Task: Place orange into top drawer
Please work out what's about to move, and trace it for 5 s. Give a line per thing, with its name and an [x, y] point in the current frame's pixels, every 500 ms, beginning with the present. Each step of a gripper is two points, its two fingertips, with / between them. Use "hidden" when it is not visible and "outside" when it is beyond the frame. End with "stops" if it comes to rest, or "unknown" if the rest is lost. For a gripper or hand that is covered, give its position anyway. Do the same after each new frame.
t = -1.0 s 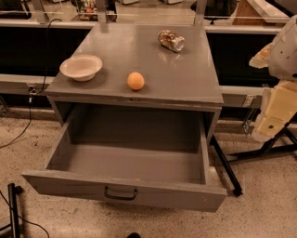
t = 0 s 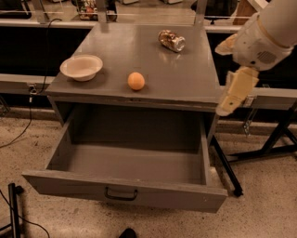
orange: [135, 81] [135, 81] [135, 81] [135, 81] [135, 81] [135, 81] [135, 81] [135, 81] [134, 82] [130, 82] [121, 79]
robot gripper with yellow fingers: [219, 113]/[216, 50] [198, 103]/[201, 47] [177, 94]/[187, 44] [164, 96]/[176, 53] [154, 99]/[167, 62] [142, 100]/[151, 65] [136, 99]/[143, 69] [133, 96]/[138, 73] [132, 93]/[135, 77] [128, 92]/[132, 76] [120, 90]/[123, 73]

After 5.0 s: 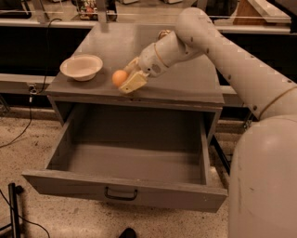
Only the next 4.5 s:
orange: [121, 79] [128, 77] [136, 76] [139, 85] [142, 93] [144, 120] [146, 146] [146, 152] [146, 154] [145, 157]
robot gripper with yellow fingers: [120, 90]/[123, 73] [129, 90]/[129, 69] [138, 90]/[136, 66] [139, 99]/[140, 76] [141, 107]/[143, 85] [142, 132]/[145, 112] [143, 158]/[147, 140] [143, 162]/[147, 146] [142, 164]/[148, 148] [141, 174]/[154, 139]

